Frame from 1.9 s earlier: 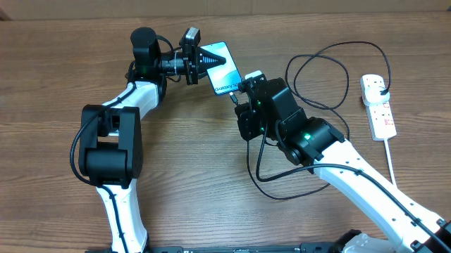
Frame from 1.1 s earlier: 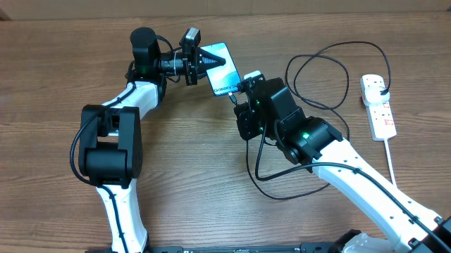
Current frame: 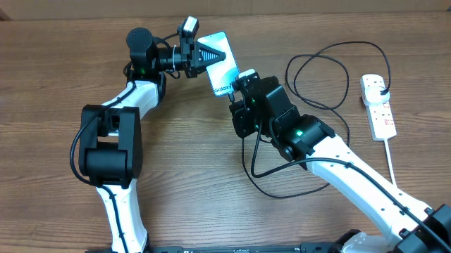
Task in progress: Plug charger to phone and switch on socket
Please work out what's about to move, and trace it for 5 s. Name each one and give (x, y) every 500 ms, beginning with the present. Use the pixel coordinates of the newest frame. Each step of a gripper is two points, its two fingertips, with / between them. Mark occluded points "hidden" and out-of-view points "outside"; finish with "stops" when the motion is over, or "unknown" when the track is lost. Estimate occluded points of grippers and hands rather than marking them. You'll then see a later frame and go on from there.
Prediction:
Galaxy smartphone with blue screen: (218, 64) (219, 61) (221, 56) (229, 61) (242, 64) (238, 93) (230, 98) (230, 114) (230, 119) stops
black charger cable: (314, 112) (314, 112) (314, 112) (315, 112) (317, 114) (316, 119) (315, 120) (316, 124) stops
robot's left gripper: (225, 56)/(225, 56) (226, 54)/(226, 54) (228, 49)/(228, 49) (239, 55)/(239, 55) (252, 44)/(252, 44) (245, 92)/(245, 92) (236, 95)/(236, 95) (234, 112)/(236, 112) (230, 115)/(236, 113) (228, 116)/(235, 113) (222, 119)/(231, 116)
robot's right gripper: (235, 107)/(235, 107) (235, 105)/(235, 105) (236, 100)/(236, 100) (230, 106)/(244, 99) (256, 101)/(296, 85) (274, 84)/(319, 80) (266, 76)/(305, 82) (280, 71)/(318, 81) stops

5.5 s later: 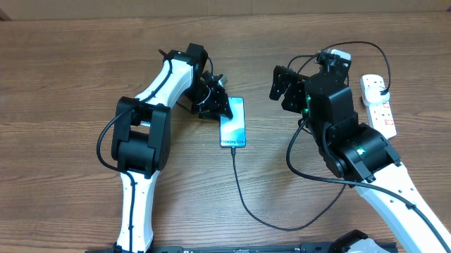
robot's left gripper: (220, 119)/(230, 116) (208, 116)/(235, 111) (181, 93)/(211, 91) (107, 60)/(153, 55) (49, 125)/(97, 101) (17, 161)/(64, 124) (18, 164)/(65, 128) (18, 170)/(66, 134) (17, 170)/(66, 134) (18, 171)/(66, 136) (31, 168)/(79, 136)
robot's right gripper: (280, 71)/(317, 82) (280, 76)/(312, 85) (355, 86)/(356, 86) (402, 114)/(402, 114) (397, 105)/(397, 105) (392, 104)/(392, 104) (389, 105)/(389, 105) (387, 105)/(387, 105) (387, 105)/(387, 105) (382, 108)/(382, 108) (383, 81)/(383, 81)

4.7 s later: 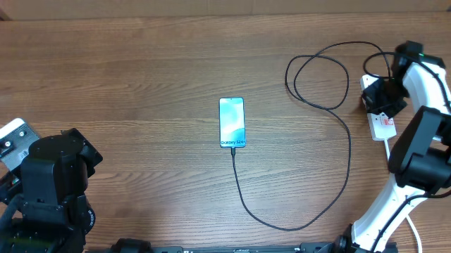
robot's left gripper: (18, 171)/(67, 136) (39, 166)/(86, 135) (42, 165)/(88, 135) (42, 165)/(89, 135) (43, 165)/(90, 135) (43, 165)/(90, 135) (43, 165)/(90, 135) (43, 165)/(90, 135) (43, 165)/(90, 135) (43, 165)/(90, 135) (54, 164)/(96, 135)
robot's right gripper: (370, 109)/(370, 110) (387, 85)/(388, 86) (386, 111)/(425, 137) (383, 104)/(422, 127) (378, 124)/(413, 140) (364, 129)/(396, 137) (342, 133)/(377, 136) (332, 139)/(368, 141) stops

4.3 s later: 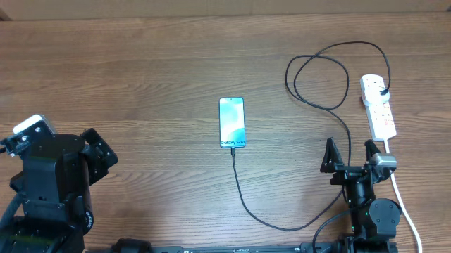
robot's left gripper: (43, 165)/(90, 135) (44, 167)/(90, 137) (90, 163)/(122, 141) (106, 153)/(141, 143) (118, 150)/(155, 148) stops

